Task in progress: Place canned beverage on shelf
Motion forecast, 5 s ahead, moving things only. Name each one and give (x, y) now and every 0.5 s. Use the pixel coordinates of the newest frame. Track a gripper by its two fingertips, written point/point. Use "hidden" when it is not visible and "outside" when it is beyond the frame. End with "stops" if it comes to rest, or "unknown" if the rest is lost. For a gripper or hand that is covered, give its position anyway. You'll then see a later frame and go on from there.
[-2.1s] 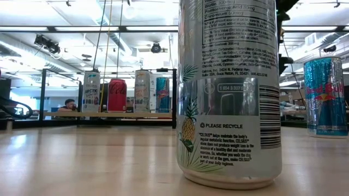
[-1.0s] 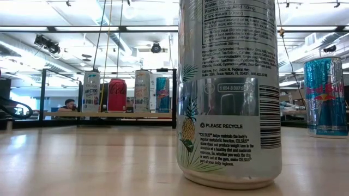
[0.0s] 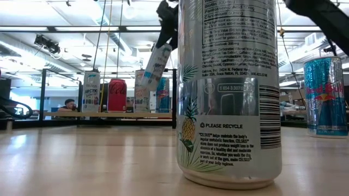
white Celsius Arctic Vibe can: (156, 67) (154, 82) (154, 87) stops
robot's left gripper: (98, 0)/outside (98, 0)/outside (98, 0)/outside (98, 0)/outside (99, 0)/outside (99, 0)/outside outside (110, 9)/(114, 1) (130, 13)/(140, 4) (137, 19)/(149, 7) (143, 46)/(157, 41)
robot's right gripper: (157, 46)/(164, 52) (154, 62)/(161, 67) (155, 69)/(162, 73) (154, 68)/(162, 73) (154, 68)/(162, 74) (152, 67)/(161, 73) (152, 64)/(160, 71) (157, 37)/(164, 47) (177, 2)/(183, 15) (197, 2)/(201, 12) (200, 8)/(204, 17)

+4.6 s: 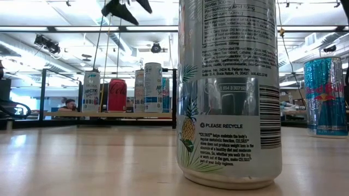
white Celsius Arctic Vibe can: (153, 87) (153, 87) (153, 87) (153, 87) (153, 87) (153, 87) (153, 87) (145, 85) (127, 78) (109, 63) (93, 41)
robot's left gripper: (138, 24)/(151, 13) (144, 50)/(158, 44) (150, 58)/(164, 53) (149, 61)/(164, 56) (147, 68)/(162, 65) (147, 70)/(162, 67) (146, 71)/(160, 68) (146, 71)/(156, 69) (130, 63)/(137, 61) (108, 48)/(114, 45) (92, 25)/(98, 20)
robot's right gripper: (198, 4)/(202, 14) (200, 9)/(204, 18) (203, 10)/(206, 19) (203, 10)/(206, 19) (202, 10)/(206, 19) (202, 10)/(206, 19) (202, 10)/(206, 19) (202, 10)/(206, 19) (203, 21)/(206, 29) (204, 29)/(207, 36) (204, 29)/(208, 37)

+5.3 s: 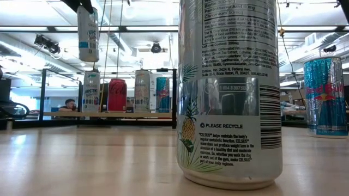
white Celsius Arctic Vibe can: (88, 34) (82, 59) (82, 82) (81, 87) stops
robot's left gripper: (85, 18)/(92, 13) (80, 38)/(85, 33) (76, 66)/(84, 65) (78, 70)/(88, 69) (78, 71)/(89, 69) (80, 64)/(93, 61) (78, 58)/(93, 54) (76, 60)/(92, 55) (78, 67)/(94, 65) (77, 68)/(90, 68) (79, 70)/(86, 69)
robot's right gripper: (204, 29)/(208, 37) (203, 29)/(207, 36) (199, 26)/(204, 35) stops

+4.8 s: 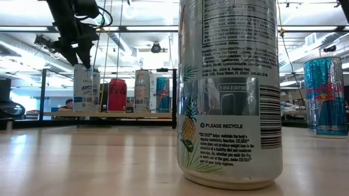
robot's left gripper: (79, 69)/(88, 68) (79, 68)/(83, 68) (77, 67)/(79, 66) (77, 68)/(78, 66) (81, 69)/(81, 67) (80, 69)/(81, 67) (79, 70)/(81, 68) (81, 70)/(87, 66) (79, 70)/(84, 67) (79, 70)/(83, 67) (79, 69)/(79, 68)

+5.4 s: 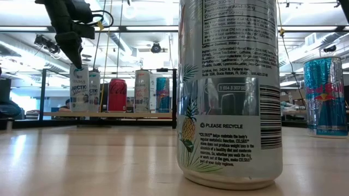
robot's left gripper: (80, 69)/(79, 69) (76, 65)/(74, 64) (81, 66)/(80, 65) (83, 70)/(83, 68) (81, 70)/(81, 68) (80, 71)/(81, 68) (87, 55)/(90, 52) (77, 45)/(87, 37) (76, 41)/(86, 32) (71, 65)/(80, 58) (72, 73)/(81, 70)
robot's right gripper: (198, 25)/(203, 34) (198, 25)/(203, 34) (197, 24)/(203, 34) (198, 25)/(203, 34) (198, 25)/(203, 34) (198, 25)/(204, 34) (198, 25)/(204, 34) (201, 26)/(206, 35) (201, 27)/(206, 37) (202, 35)/(207, 44) (201, 35)/(206, 44)

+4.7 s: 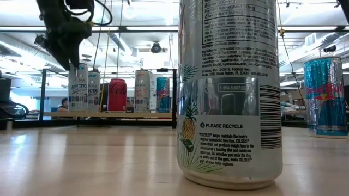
robot's left gripper: (69, 70)/(78, 67) (71, 73)/(80, 71) (69, 73)/(79, 73) (68, 73)/(79, 74) (67, 74)/(77, 73) (77, 72)/(88, 70) (74, 71)/(85, 71) (67, 73)/(78, 73) (91, 66)/(100, 61) (110, 50)/(113, 40) (112, 47)/(113, 38)
robot's right gripper: (201, 35)/(206, 44) (201, 35)/(206, 44) (201, 35)/(206, 44) (201, 35)/(207, 44) (201, 35)/(207, 44) (201, 35)/(207, 44) (201, 35)/(207, 44) (201, 35)/(207, 43) (217, 34)/(222, 44) (217, 6)/(219, 27) outside/(204, 0)

